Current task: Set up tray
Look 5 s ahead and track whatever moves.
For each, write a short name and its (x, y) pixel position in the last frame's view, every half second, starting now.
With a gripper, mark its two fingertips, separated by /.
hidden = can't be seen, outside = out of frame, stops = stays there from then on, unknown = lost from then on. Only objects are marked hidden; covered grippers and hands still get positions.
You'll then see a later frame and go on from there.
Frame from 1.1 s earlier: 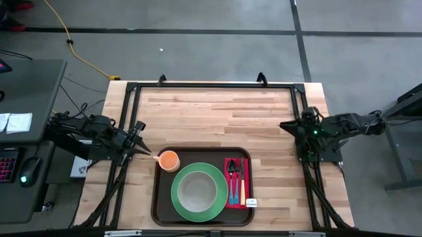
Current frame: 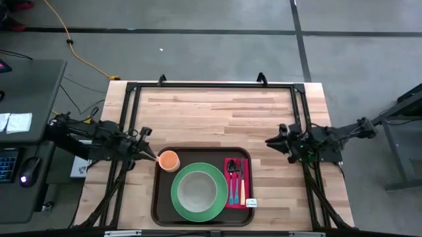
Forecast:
robot's left gripper: (156, 158)/(154, 161) (157, 158)/(155, 160) (163, 156)/(162, 159) stops

